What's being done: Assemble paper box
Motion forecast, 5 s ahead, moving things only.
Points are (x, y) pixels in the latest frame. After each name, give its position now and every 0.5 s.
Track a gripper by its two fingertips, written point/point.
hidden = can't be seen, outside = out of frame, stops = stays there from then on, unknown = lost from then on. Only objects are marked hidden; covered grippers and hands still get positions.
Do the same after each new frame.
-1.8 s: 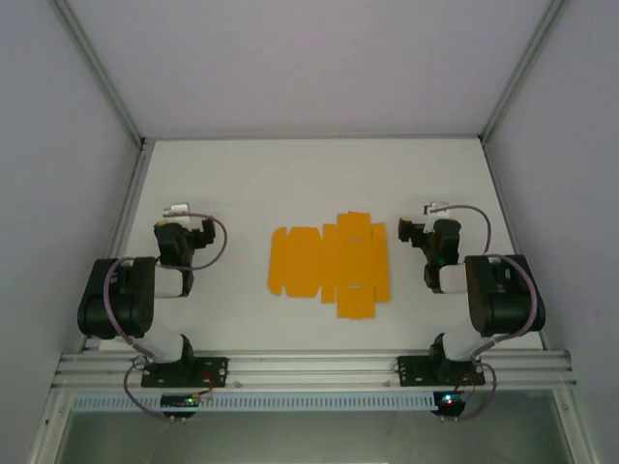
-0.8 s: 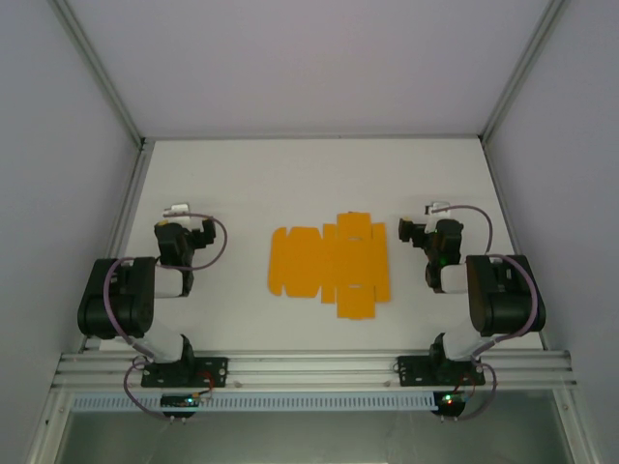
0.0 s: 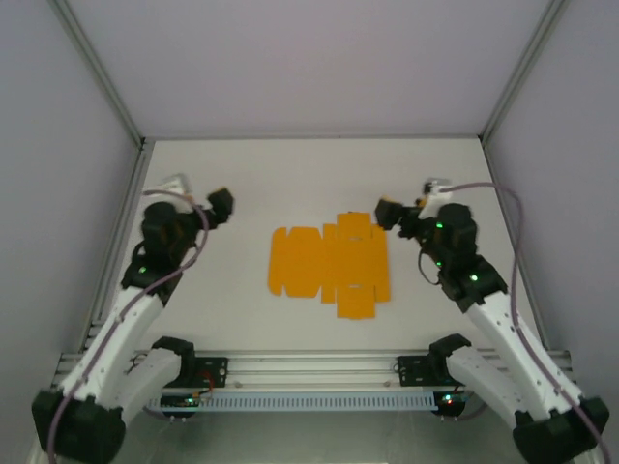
orange cardboard box blank: (331, 263) (331, 263) (327, 251) (328, 218) (325, 206) (319, 224) (312, 243) (309, 250) (307, 251) (306, 245) (305, 240)
robot's left gripper: (191, 195)/(223, 186) (256, 240)/(284, 233) (274, 246)/(298, 239) (289, 222)/(290, 221) (289, 190)/(289, 190) (280, 191)/(285, 189) (213, 216)/(246, 205) (266, 185)/(293, 178) (287, 189)/(313, 185) (304, 199)/(323, 189) (300, 199)/(320, 190)
robot's right gripper: (381, 198)/(414, 199) (353, 255)/(381, 258) (353, 247)/(378, 253) (364, 242)/(392, 248) (369, 213)/(382, 214) (377, 210)/(377, 210) (359, 230)/(359, 229) (341, 219)/(341, 219) (339, 212)/(339, 212) (338, 204)/(339, 204) (339, 205)/(339, 205)

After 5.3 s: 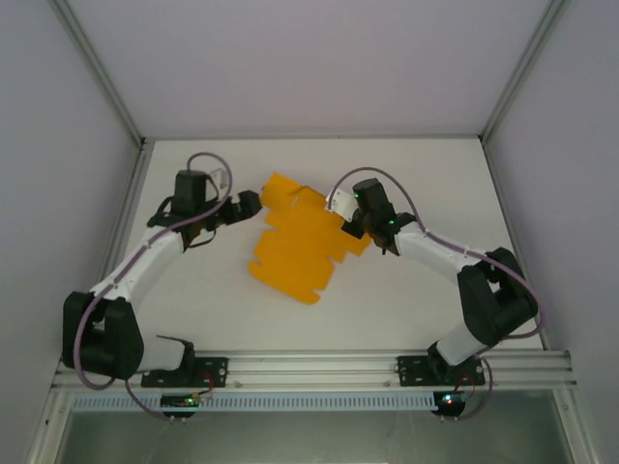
orange cardboard box blank: (305, 237) (305, 239) (307, 239) (309, 240) (310, 242) (312, 247) (319, 254) (318, 245) (324, 234) (329, 223) (326, 227)
robot's left gripper: (232, 209)/(259, 200) (240, 231)/(266, 224) (268, 228)/(285, 225) (284, 225)/(288, 224) (288, 223)/(289, 223) (277, 232)/(289, 228) (232, 224)/(259, 217) (226, 204)/(254, 200) (242, 206)/(263, 204) (276, 218)/(291, 221) (287, 214)/(302, 220)
robot's right gripper: (344, 207)/(344, 207) (345, 210)/(345, 210) (344, 210)/(344, 210) (343, 212)/(343, 212) (344, 212)/(344, 212) (340, 214)/(340, 214) (334, 213)/(334, 213) (327, 205)/(327, 205) (335, 193)/(335, 193) (342, 186)/(342, 186) (339, 196)/(339, 195)

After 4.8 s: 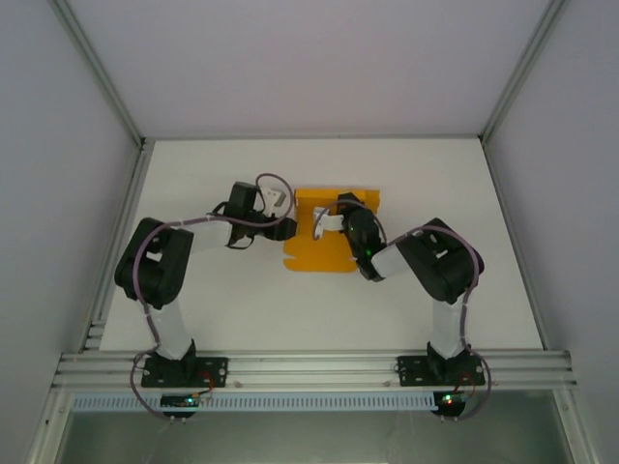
orange cardboard box blank: (328, 226) (324, 228) (321, 229) (320, 227) (319, 227) (318, 228) (316, 229) (312, 226) (309, 224) stops
robot's left gripper: (283, 219)/(298, 224) (292, 210)/(304, 216) (295, 206)/(301, 208) (295, 203)/(296, 203) (294, 201)/(297, 201) (291, 201)/(292, 201) (287, 202)/(288, 202) (284, 204)/(286, 204) (279, 201)/(280, 201) (281, 199)/(282, 199) (279, 207)/(281, 207)
robot's right gripper: (341, 191)/(341, 191) (337, 198)/(337, 198) (338, 200)/(338, 200) (337, 200)/(337, 200) (335, 200)/(335, 200) (333, 201)/(333, 201) (330, 201)/(330, 201) (327, 203)/(328, 201) (331, 223)/(343, 191) (353, 179)/(386, 158) (335, 201)/(364, 183)

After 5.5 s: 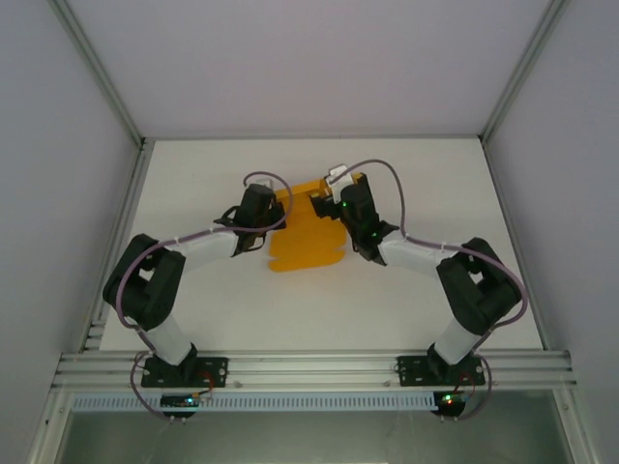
robot's left gripper: (280, 207)/(281, 207) (280, 206)/(281, 206) (283, 206)/(285, 206) (281, 205)/(282, 205) (282, 207)/(283, 207) (282, 208)/(284, 208) (279, 212)/(280, 212) (286, 213)/(287, 213) stops
robot's right gripper: (316, 188)/(349, 174) (356, 204)/(392, 196) (357, 221)/(390, 216) (353, 214)/(386, 205) (361, 218)/(394, 211) (336, 201)/(366, 191) (328, 200)/(360, 187) (354, 199)/(379, 187) (351, 203)/(357, 199) (357, 201)/(358, 201) (346, 195)/(347, 195)

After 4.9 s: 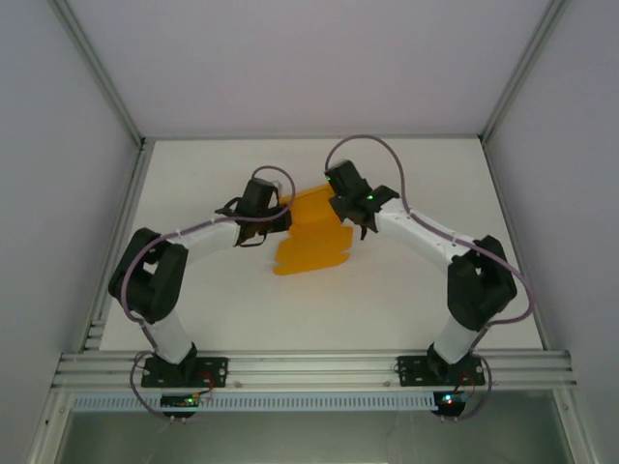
orange cardboard box blank: (312, 228) (313, 229) (314, 231) (313, 231) (310, 231) (315, 229) (318, 231) (319, 232) (321, 230) stops
robot's right gripper: (347, 193)/(348, 193) (343, 200)/(377, 185) (381, 196)/(414, 191) (342, 222)/(358, 211) (324, 225)/(339, 214) (327, 211)/(337, 205) (329, 217)/(343, 209) (331, 214)/(337, 210) (339, 204)/(340, 204) (348, 204)/(349, 204) (347, 206)/(349, 206)

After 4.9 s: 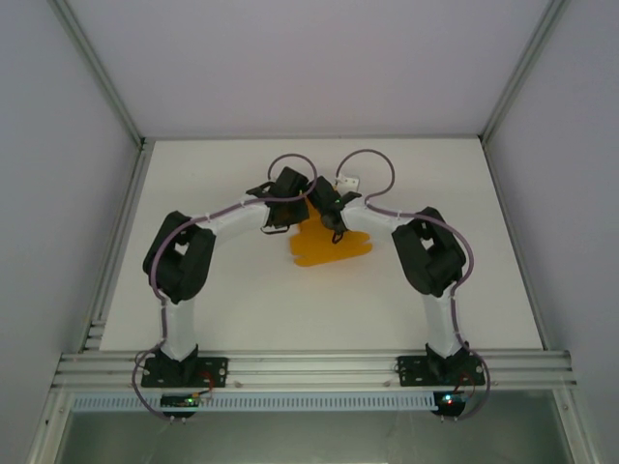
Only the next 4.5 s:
robot's left gripper: (297, 211)/(298, 211) (298, 213)/(300, 213) (294, 208)/(295, 208) (294, 214)/(295, 214) (297, 211)/(299, 211) (295, 214)/(296, 214) (305, 212)/(307, 213) (310, 209)/(312, 209) (306, 212)/(307, 212) (300, 210)/(302, 210)
robot's right gripper: (348, 205)/(349, 205) (336, 206)/(351, 206) (329, 209)/(361, 201) (375, 205)/(398, 201) (350, 209)/(361, 203) (334, 214)/(346, 209) (353, 203)/(355, 203) (364, 202)/(366, 202) (359, 209)/(361, 209) (353, 211)/(355, 211)

